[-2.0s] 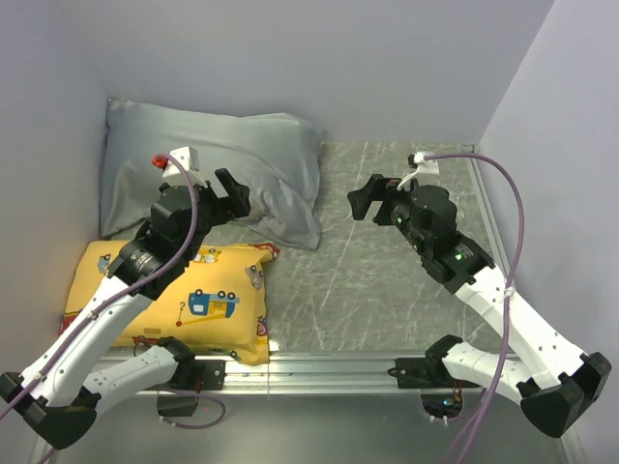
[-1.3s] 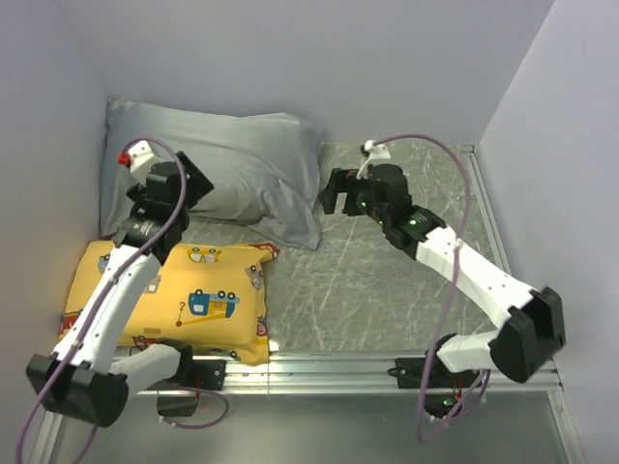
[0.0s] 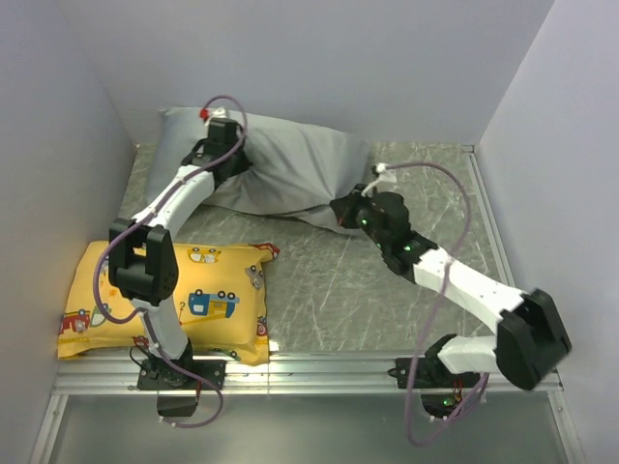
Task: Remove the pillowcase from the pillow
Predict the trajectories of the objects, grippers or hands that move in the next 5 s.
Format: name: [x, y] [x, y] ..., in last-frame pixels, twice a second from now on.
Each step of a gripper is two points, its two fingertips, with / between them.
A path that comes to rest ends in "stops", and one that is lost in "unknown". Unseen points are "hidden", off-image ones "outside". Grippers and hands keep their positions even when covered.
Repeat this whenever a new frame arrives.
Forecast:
grey pillowcase: [259, 167] [273, 179] [273, 182] [267, 188] [267, 188] [268, 188] [257, 193] stops
robot's left gripper: [244, 163]/[244, 163] [245, 175]/[253, 172] [245, 166]/[269, 158] [270, 172]/[295, 167] [311, 191]/[336, 191] [317, 193]/[344, 196] [329, 197]/[357, 202] [335, 197]/[340, 198] [325, 201]/[325, 201] [321, 200]/[325, 201] [321, 204]/[321, 204]
robot's right gripper: [330, 202]/[330, 202] [304, 223]/[307, 222] [298, 216]/[320, 209] [350, 191]/[374, 196] [361, 192]/[378, 204] [360, 186]/[360, 186] [340, 171]/[340, 171] [337, 180]/[337, 180] [340, 179]/[356, 185] [331, 214]/[345, 217] [335, 214]/[339, 215]

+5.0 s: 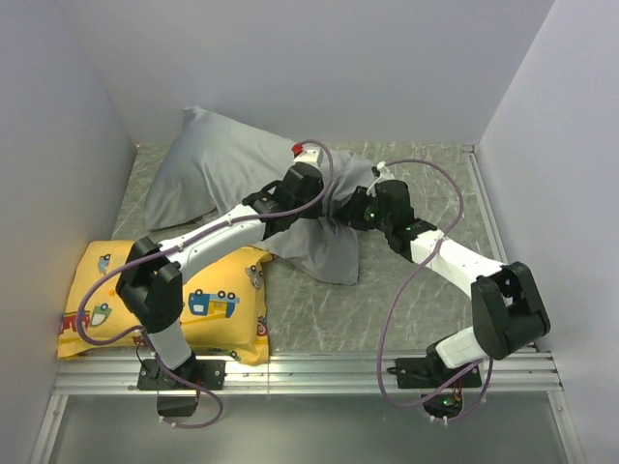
grey pillowcase: [257, 194] [260, 194] [262, 194] [268, 194] [268, 195] [264, 193] [245, 182] [240, 186] [241, 184] [242, 181] [246, 178]
robot's left gripper: [320, 204]/[320, 204] [305, 195]/[305, 195] [270, 180]/[270, 180] [289, 188]/[314, 188] [327, 208]/[351, 214] [328, 206]/[328, 206] [240, 188]/[240, 188] [256, 207]/[256, 207] [262, 206]/[262, 206] [272, 191]/[272, 191] [283, 177]/[308, 175]
robot's right gripper: [335, 214]/[340, 215] [341, 207]/[349, 209] [354, 209]/[354, 209] [378, 221]/[378, 221] [375, 219]/[375, 219] [375, 218]/[375, 218] [378, 218]/[378, 218] [360, 212]/[374, 217] [308, 208]/[332, 209] [311, 224]/[312, 224] [314, 199]/[314, 199]

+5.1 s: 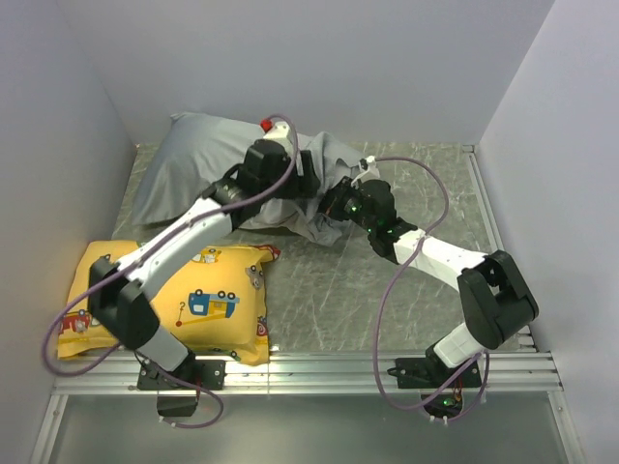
grey pillowcase: [247, 178] [246, 178] [246, 178] [250, 182] [262, 189] [276, 176] [270, 187] [275, 196] [277, 201] [277, 203] [261, 203]
white pillow: hidden hidden hidden [257, 183] [269, 191] [284, 177] [279, 193] [283, 205] [283, 207] [283, 208] [272, 209]
robot's left gripper: [291, 182]/[318, 183] [294, 216]/[324, 217] [302, 226]/[302, 226] [289, 230]/[289, 230] [299, 250]/[299, 250] [296, 221]/[296, 221] [258, 237]/[270, 232] [260, 217]/[283, 213] [333, 166]/[360, 176] [352, 183]/[353, 184] [286, 139]/[286, 139]
robot's right gripper: [312, 198]/[312, 198] [312, 197]/[312, 197] [314, 193]/[314, 193] [330, 191]/[330, 191] [344, 225]/[345, 226] [359, 167]/[360, 167] [339, 227]/[340, 227] [336, 261]/[337, 262] [333, 264]/[334, 264] [334, 263]/[335, 263] [352, 254]/[353, 254]

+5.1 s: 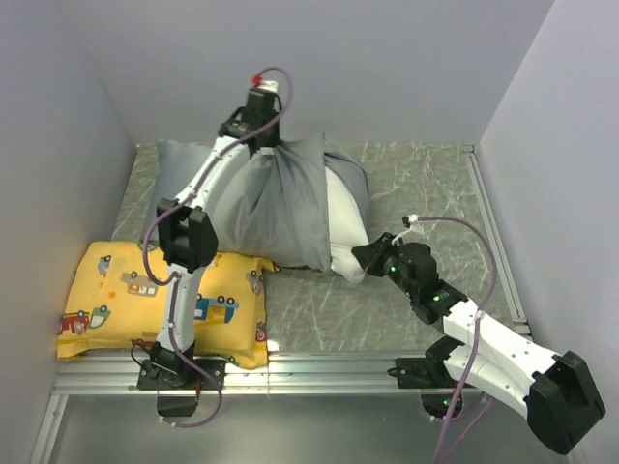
grey pillowcase: [258, 203] [259, 205] [258, 206] [246, 199] [242, 195] stops
white pillow: [271, 209] [269, 209] [266, 208] [255, 199] [251, 194] [251, 195] [250, 196] [250, 196] [257, 194] [262, 192] [266, 190]
robot's left gripper: [272, 138]/[272, 138] [273, 149]/[280, 149] [274, 114]/[306, 115] [304, 197]/[335, 210] [316, 204]/[348, 222] [322, 212]/[323, 212] [320, 212]/[322, 213] [318, 214]/[320, 215] [307, 200]/[309, 201] [311, 201]/[313, 201] [305, 199]/[306, 200]
robot's right gripper: [354, 251]/[355, 251] [352, 252]/[353, 252] [344, 240]/[345, 240] [328, 208]/[330, 208] [322, 201]/[323, 201] [324, 201]/[325, 201] [353, 188]/[370, 194] [351, 198]/[359, 201] [370, 209]/[370, 209] [358, 189]/[358, 189] [345, 173]/[351, 180]

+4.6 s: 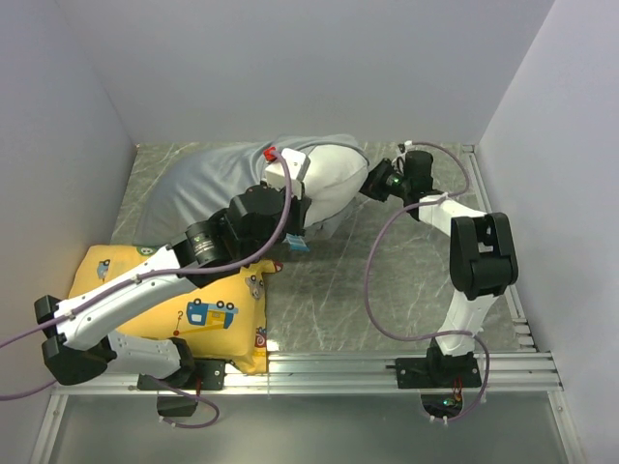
grey pillowcase: [237, 195] [243, 193] [246, 193] [243, 193] [244, 194] [251, 201] [259, 207] [264, 209] [264, 209] [266, 206] [273, 204]
white pillow: [261, 191] [268, 189] [274, 188] [273, 186] [276, 186] [282, 198] [287, 206] [288, 209] [290, 209] [313, 204] [328, 208]
robot's left gripper: [308, 199]/[310, 200] [304, 199]/[306, 200] [305, 208]/[307, 209] [294, 215]/[296, 216] [318, 160]/[320, 160] [365, 193]/[366, 194] [364, 196]/[383, 204] [319, 177]/[348, 180] [337, 201]/[337, 201] [260, 160]/[260, 160] [297, 198]/[297, 198]
robot's right gripper: [352, 185]/[352, 185] [346, 168]/[351, 175] [352, 155]/[352, 157] [339, 172]/[341, 174] [332, 201]/[342, 208] [373, 203]/[385, 215] [392, 193]/[409, 205] [369, 207]/[387, 216] [376, 216]/[376, 216] [420, 201]/[420, 201] [398, 180]/[420, 190]

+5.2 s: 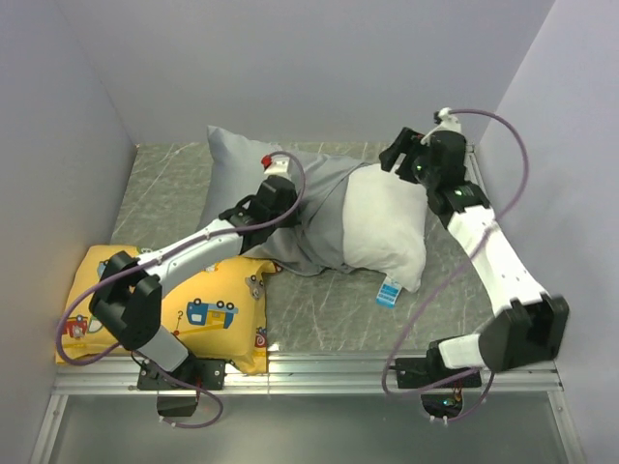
grey pillowcase: [278, 204] [277, 206] [295, 180] [311, 161] [305, 161] [300, 162] [300, 162] [281, 166] [247, 174] [243, 181] [281, 192]
white pillow: [329, 214] [326, 215] [339, 203] [345, 203] [341, 204] [339, 204] [339, 204] [326, 202] [303, 199] [308, 202] [337, 204]
robot's left gripper: [297, 212]/[297, 212] [308, 228]/[308, 228] [314, 211]/[314, 211] [310, 216]/[313, 215] [292, 168]/[317, 167] [308, 170]/[336, 175] [322, 156]/[349, 167] [339, 168]/[341, 169] [242, 145]/[242, 145] [262, 188]/[262, 188] [298, 228]/[298, 228]
robot's right gripper: [381, 155]/[405, 164] [371, 178]/[371, 178] [370, 157]/[370, 157] [354, 225]/[354, 225] [333, 230]/[333, 230] [331, 231]/[331, 231] [331, 230]/[331, 230] [332, 230]/[332, 230] [334, 227]/[334, 227] [337, 244]/[349, 246] [326, 225]/[350, 224]

